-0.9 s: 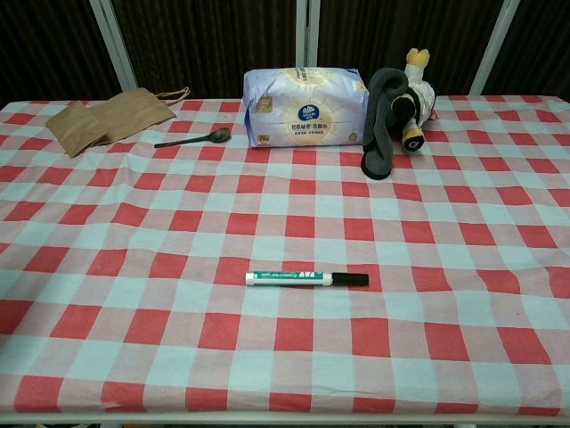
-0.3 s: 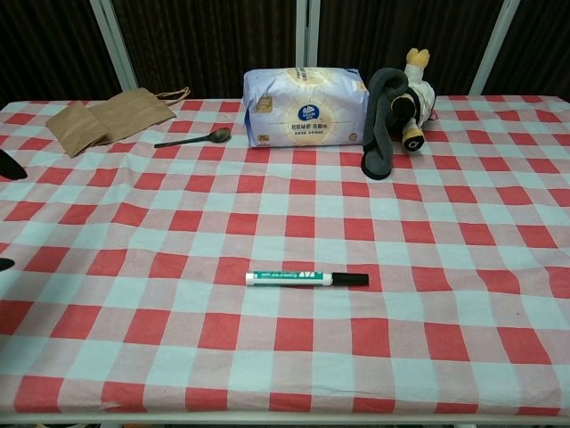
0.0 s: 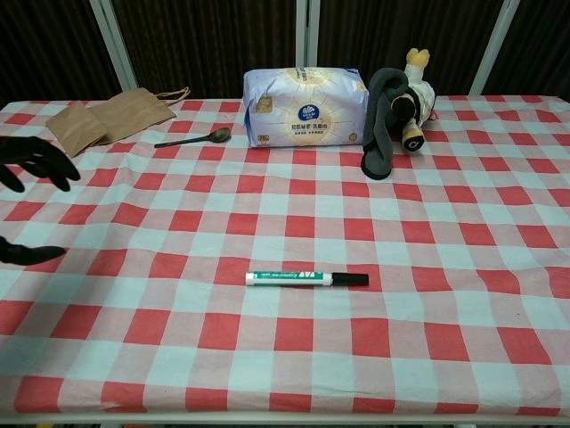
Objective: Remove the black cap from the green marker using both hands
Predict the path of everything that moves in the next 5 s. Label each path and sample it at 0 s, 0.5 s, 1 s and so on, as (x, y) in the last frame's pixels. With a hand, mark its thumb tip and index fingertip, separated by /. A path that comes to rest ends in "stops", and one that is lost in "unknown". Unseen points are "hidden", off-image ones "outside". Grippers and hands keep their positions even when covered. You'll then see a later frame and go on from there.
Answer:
green and white marker: (291, 279) (291, 279) (291, 279) (291, 279) (291, 279) (293, 273) (317, 238) (317, 193) (324, 181) (329, 182) (330, 181)
black marker cap: (350, 279) (350, 279) (350, 279) (350, 279) (350, 279) (353, 270) (377, 231) (378, 188) (384, 179) (389, 179) (390, 177)
left robot hand: (65, 251)/(78, 177) (235, 256)/(242, 207) (306, 283)/(312, 243) (300, 287)/(303, 257) (290, 292)/(292, 267) (289, 287)/(290, 267) (313, 251)/(311, 232) (313, 204)/(313, 187) (318, 192)/(318, 175) (323, 193)/(323, 176) (324, 192)/(324, 175)
right robot hand: outside outside outside outside outside outside outside (496, 202)/(469, 133) (431, 191)/(411, 143) (384, 190)/(374, 163) (378, 189)/(375, 171)

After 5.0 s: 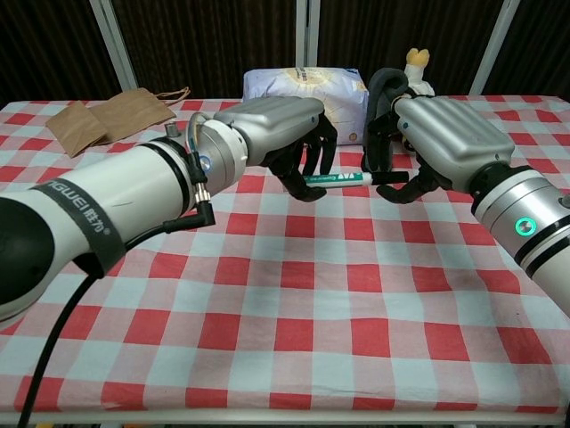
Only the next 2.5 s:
green and white marker: (330, 181) (327, 181) (303, 188) (243, 211) (235, 218) (232, 220)
black marker cap: (390, 177) (387, 176) (412, 184) (457, 210) (431, 216) (419, 216)
left robot hand: (324, 192)/(324, 175) (321, 193)/(319, 176) (290, 200)/(289, 183) (233, 222)/(233, 206) (221, 212)/(230, 172) (100, 187)/(107, 129)
right robot hand: (378, 189)/(375, 171) (374, 187)/(381, 173) (398, 193)/(412, 181) (443, 217)/(457, 206) (454, 224)/(443, 179) outside

